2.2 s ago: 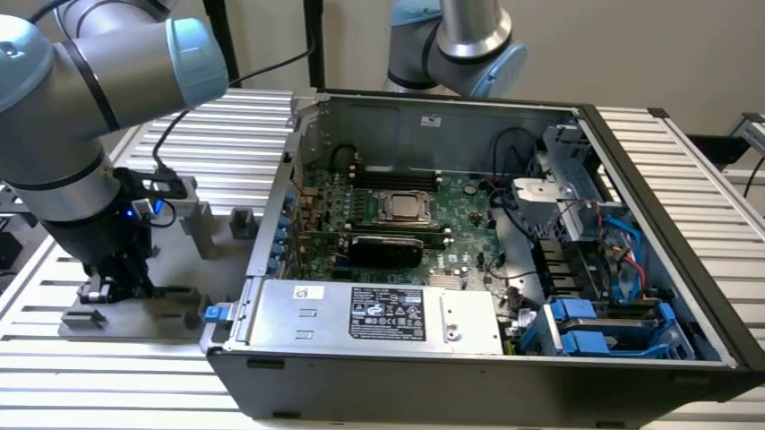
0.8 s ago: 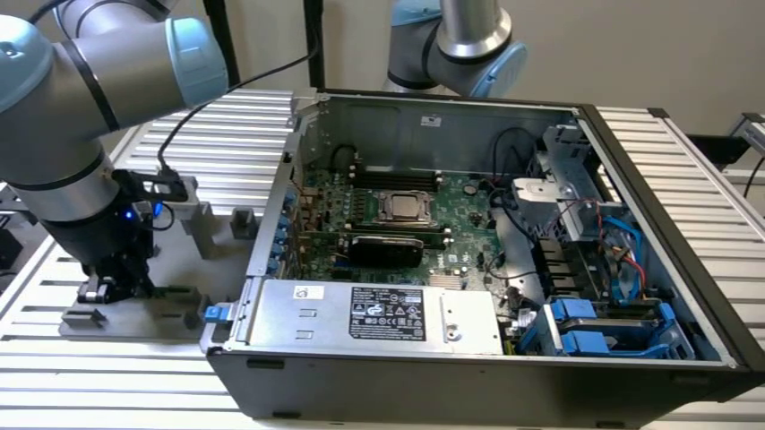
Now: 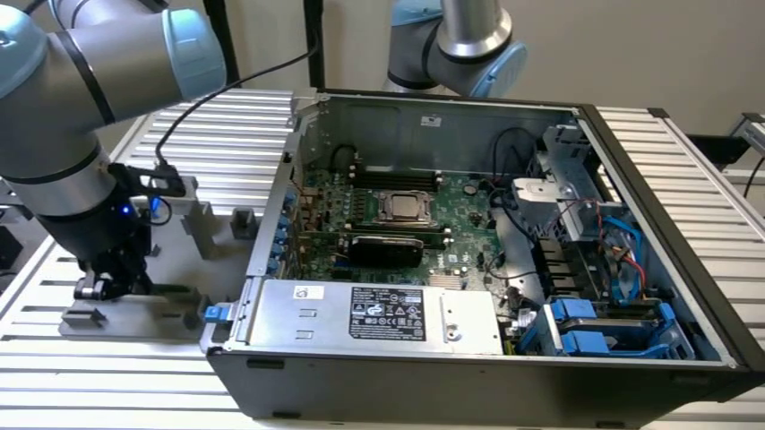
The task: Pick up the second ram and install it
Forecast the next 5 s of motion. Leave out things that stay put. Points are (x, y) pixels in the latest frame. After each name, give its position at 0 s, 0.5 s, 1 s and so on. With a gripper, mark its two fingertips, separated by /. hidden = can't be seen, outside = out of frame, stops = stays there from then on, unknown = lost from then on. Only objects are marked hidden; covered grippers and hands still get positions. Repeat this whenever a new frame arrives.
green RAM stick: (135, 289) (129, 283) (121, 274) (112, 262) (106, 250) (102, 238) (98, 226) (101, 212) (112, 201) (128, 191) (148, 182)
gripper: (143, 291)/(141, 294) (139, 286)/(138, 288) (133, 276)/(131, 279) (126, 265)/(124, 268) (119, 253)/(117, 256) (112, 240)/(110, 243) (107, 226)/(106, 229) (109, 213)/(107, 215) (122, 201)/(121, 204) (141, 190)/(139, 193) (162, 180)/(160, 183)

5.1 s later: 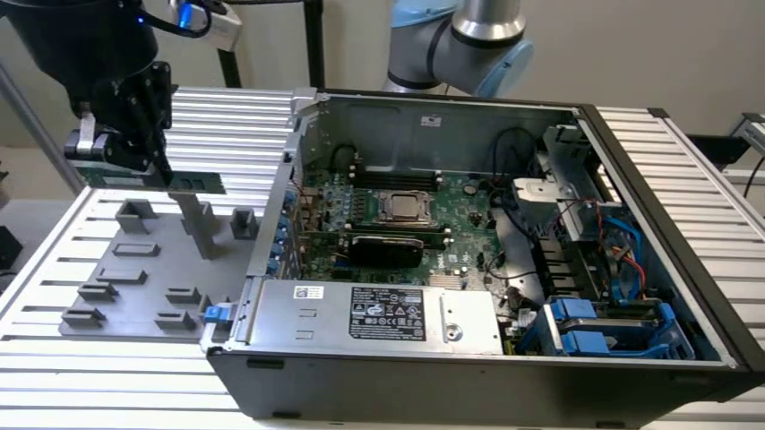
green RAM stick: (152, 180) (174, 174) (197, 168) (219, 162) (245, 161) (271, 160) (296, 160) (319, 160) (342, 159) (357, 154) (366, 147)
gripper: (166, 179)/(165, 181) (188, 170)/(187, 173) (211, 165)/(210, 167) (235, 162)/(234, 164) (259, 160)/(258, 163) (282, 160)/(281, 163) (305, 161)/(305, 163) (328, 161)/(328, 164) (351, 161)/(351, 163) (367, 157)/(367, 160) (373, 149)/(373, 151)

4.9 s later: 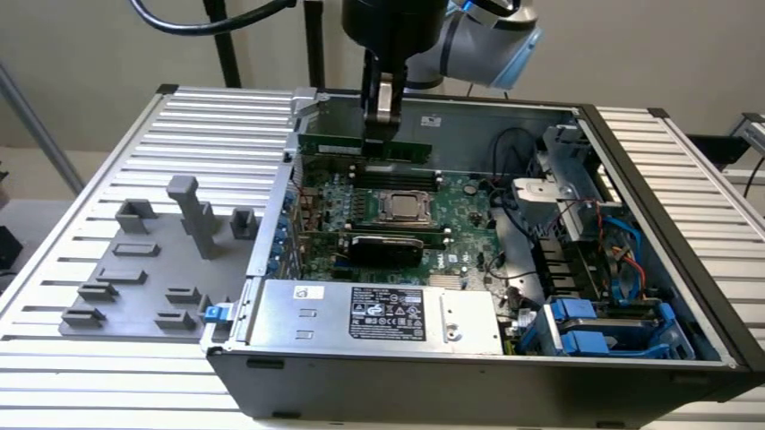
green RAM stick: (365, 148) (370, 142) (375, 138) (381, 139) (387, 142) (392, 147) (396, 152) (398, 157) (398, 162) (399, 166) (399, 171)
gripper: (372, 150)/(372, 153) (377, 143)/(377, 145) (382, 140)/(382, 142) (388, 141)/(388, 143) (393, 144)/(393, 146) (398, 148)/(399, 150) (402, 154)/(402, 156) (403, 159)/(403, 161) (404, 164)/(404, 166) (404, 168)/(404, 170) (405, 173)/(405, 175)

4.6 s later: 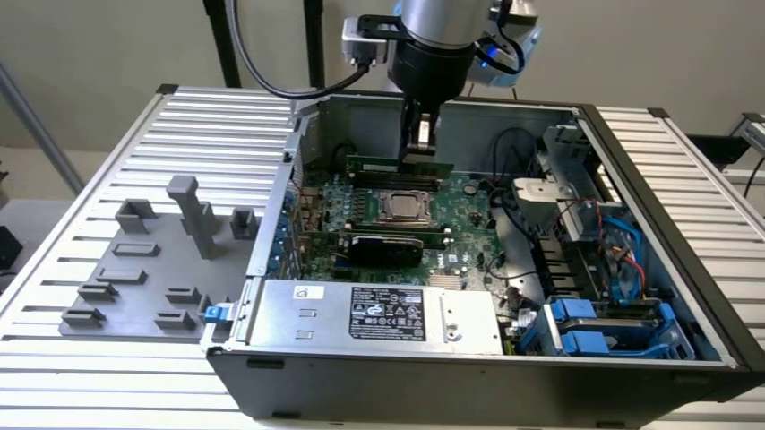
green RAM stick: (399, 167) (399, 171) (399, 175) (399, 179) (400, 183) (400, 186) (401, 190) (401, 194) (402, 198) (401, 202) (400, 205)
gripper: (404, 169)/(405, 171) (405, 174)/(405, 176) (404, 179)/(405, 181) (405, 183)/(405, 185) (405, 186)/(406, 188) (406, 190)/(406, 192) (406, 194)/(406, 196) (406, 197)/(406, 199) (406, 201)/(406, 203) stops

